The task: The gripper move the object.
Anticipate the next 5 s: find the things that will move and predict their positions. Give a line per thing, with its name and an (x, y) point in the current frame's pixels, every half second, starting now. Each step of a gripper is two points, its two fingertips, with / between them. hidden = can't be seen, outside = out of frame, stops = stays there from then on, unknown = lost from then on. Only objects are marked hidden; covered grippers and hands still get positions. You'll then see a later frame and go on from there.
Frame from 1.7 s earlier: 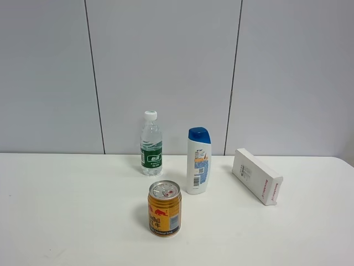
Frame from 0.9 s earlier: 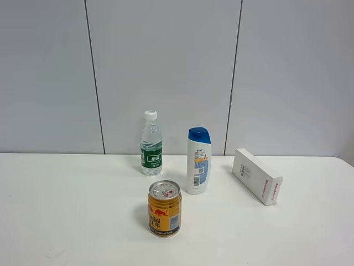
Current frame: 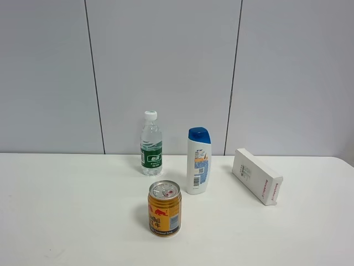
black robot gripper: outside outside outside outside (105, 49)/(58, 58) (179, 90)/(142, 90) (208, 129)/(187, 130) (218, 147)/(199, 148) (218, 159)/(200, 157) (212, 167)/(194, 161) (210, 162)/(193, 157)

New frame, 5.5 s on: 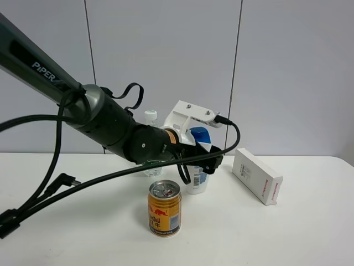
white shampoo bottle with blue cap: (199, 161) (199, 155) (202, 137) (204, 120) (187, 108) (126, 124) (95, 148) (98, 164) (101, 170) (105, 175) (106, 175)
black robot gripper: (220, 162)/(203, 157) (228, 155)/(211, 150) (229, 138)/(213, 134) (230, 121)/(216, 117) (215, 101)/(201, 102) (148, 121)/(138, 119) (114, 151)/(108, 143) (116, 168)/(112, 158) (119, 174)/(113, 163) (122, 179)/(115, 168) (128, 170)/(114, 162)

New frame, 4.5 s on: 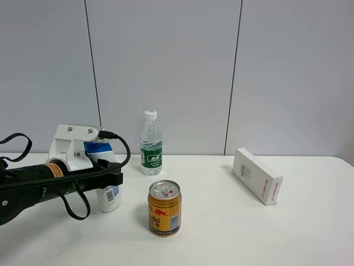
black robot gripper: (122, 179)/(115, 168) (128, 171)/(114, 162) (133, 162)/(113, 156) (130, 133)/(105, 136) (100, 93)/(70, 96) (54, 92)/(17, 85) outside outside outside outside outside

